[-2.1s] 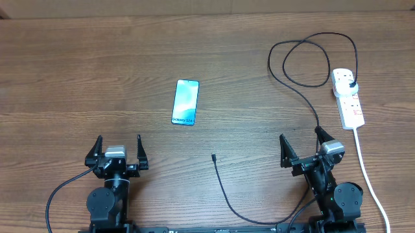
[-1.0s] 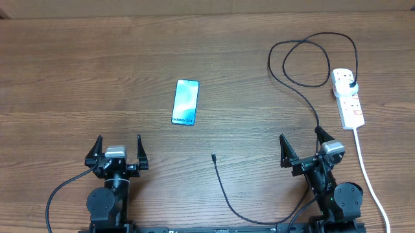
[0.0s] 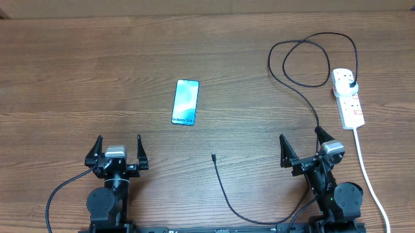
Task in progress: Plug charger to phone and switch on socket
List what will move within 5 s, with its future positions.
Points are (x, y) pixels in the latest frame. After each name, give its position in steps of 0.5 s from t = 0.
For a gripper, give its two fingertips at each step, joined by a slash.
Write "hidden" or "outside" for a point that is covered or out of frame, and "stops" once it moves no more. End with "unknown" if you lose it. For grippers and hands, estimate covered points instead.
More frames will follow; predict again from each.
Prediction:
robot's left gripper: (102, 137)/(138, 137) (102, 137)/(138, 137) (102, 137)/(138, 137) (102, 137)/(138, 137) (103, 137)/(139, 137) (108, 121)/(145, 125) (148, 72)/(173, 79) (181, 92)/(185, 91) (185, 108)/(203, 110) (176, 112)/(199, 115) (171, 105)/(196, 109)

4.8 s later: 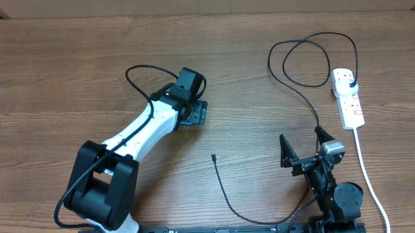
Galaxy smartphone: (185, 102) (185, 102) (185, 102) (186, 103) (186, 105) (186, 107) (187, 110) (186, 116) (186, 122) (186, 135) (186, 135)
robot's left gripper: (174, 108)/(199, 112) (170, 101)/(197, 105) (171, 106)/(199, 110) (173, 107)/(197, 110) (174, 112)/(198, 115) (168, 129)/(195, 133) (171, 119)/(199, 123) (176, 113)/(197, 117) (174, 127)/(195, 131) (172, 139)/(201, 141) (171, 131)/(199, 133)

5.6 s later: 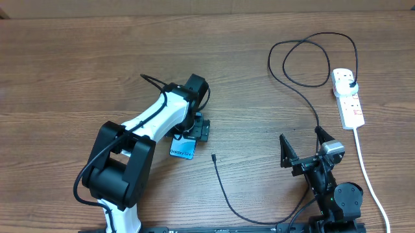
Galaxy smartphone: (186, 135) (186, 135) (186, 136) (186, 137) (187, 137) (187, 137) (198, 138) (206, 137) (207, 137) (213, 138) (215, 140)
robot's left gripper: (172, 134)/(201, 138) (174, 136)/(200, 139) (174, 137)/(198, 140) (172, 140)/(198, 143) (174, 140)/(197, 144) (176, 139)/(198, 143) (188, 140)/(208, 146) (196, 140)/(216, 145) (197, 140)/(217, 145) (202, 142)/(221, 148) (205, 144)/(223, 150)
robot's right gripper: (283, 136)/(315, 128) (283, 136)/(315, 128) (283, 136)/(315, 128) (283, 136)/(315, 128) (280, 137)/(310, 128) (281, 141)/(306, 133) (264, 119)/(287, 119) (240, 129)/(258, 140) (220, 126)/(240, 138) (220, 119)/(235, 131) (219, 122)/(231, 131)

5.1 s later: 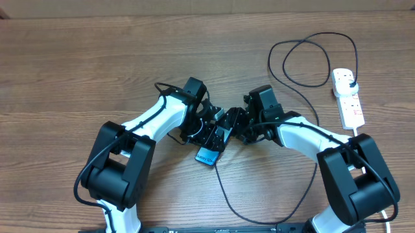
Galaxy smartphone: (216, 140) (215, 140) (215, 141) (215, 141) (215, 141) (215, 140) (222, 132) (227, 120) (225, 117) (224, 111) (224, 111)
robot's left gripper: (205, 144)/(223, 150) (205, 144)/(224, 150) (205, 143)/(224, 149) (206, 142)/(228, 150) (206, 142)/(228, 150) (206, 142)/(228, 148) (212, 130)/(227, 130) (208, 117)/(216, 115) (224, 118)/(224, 115) (228, 120)/(228, 118) (228, 118)/(228, 118)
robot's right gripper: (218, 124)/(229, 132) (220, 127)/(229, 133) (221, 129)/(228, 133) (222, 129)/(228, 133) (224, 130)/(226, 131) (224, 130)/(224, 130) (225, 124)/(225, 124) (234, 108)/(234, 108) (232, 102)/(232, 102) (232, 98)/(232, 98) (232, 98)/(232, 98)

